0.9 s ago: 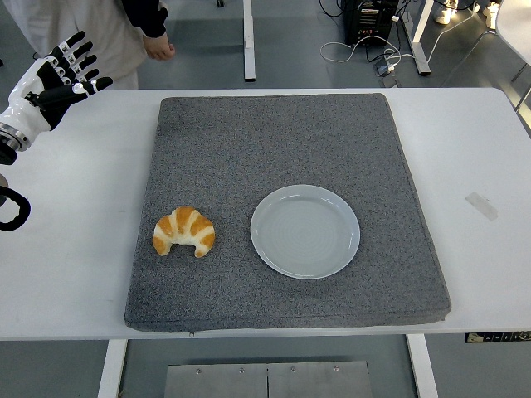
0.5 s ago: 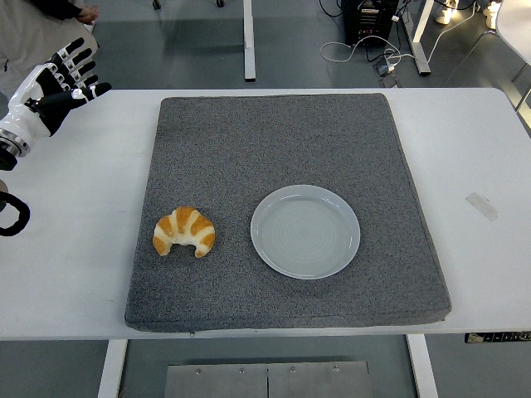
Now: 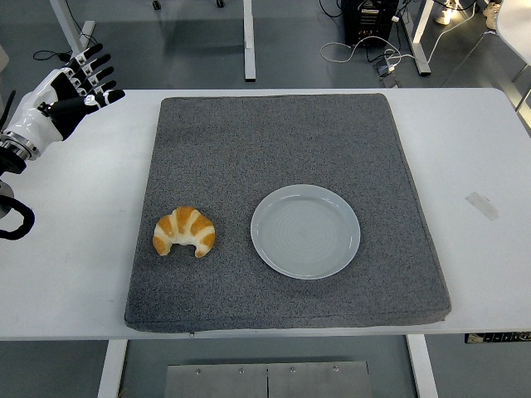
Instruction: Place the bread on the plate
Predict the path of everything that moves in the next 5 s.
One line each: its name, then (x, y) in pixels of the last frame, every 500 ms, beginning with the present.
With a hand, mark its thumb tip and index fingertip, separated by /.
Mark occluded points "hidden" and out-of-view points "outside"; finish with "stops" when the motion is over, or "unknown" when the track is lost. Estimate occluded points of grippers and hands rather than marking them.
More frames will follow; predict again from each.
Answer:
croissant: (183, 230) (183, 230) (183, 230) (183, 230) (183, 230) (183, 230) (183, 230) (183, 230) (183, 230) (185, 222) (183, 214)
robot hand: (124, 93)/(102, 46) (145, 118)/(143, 46) (161, 151)/(179, 73) (163, 195)/(205, 125) (159, 208)/(209, 146) (159, 222)/(212, 165) (170, 242)/(217, 184) (178, 248)/(220, 190) (184, 247)/(221, 188) (188, 240)/(219, 190) (186, 232)/(213, 195)

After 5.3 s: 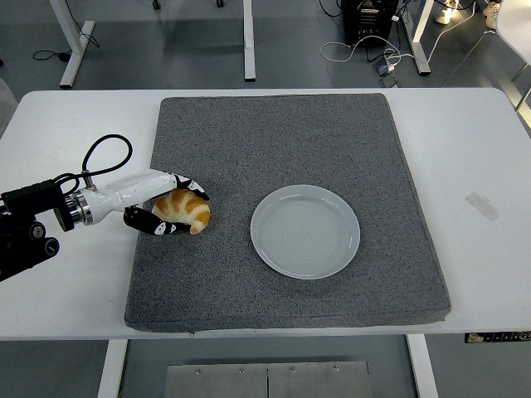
croissant: (181, 210) (186, 185) (271, 182) (314, 206) (331, 230) (331, 229) (332, 230) (329, 235) stops
robot hand: (184, 227)/(208, 199) (190, 202)/(211, 174) (274, 200)/(300, 173) (308, 221)/(338, 198) (312, 242)/(345, 221) (307, 239)/(346, 203) (300, 228)/(343, 169) (279, 197)/(310, 130) (245, 137)/(250, 64) (205, 97)/(189, 32) (180, 91)/(157, 35)

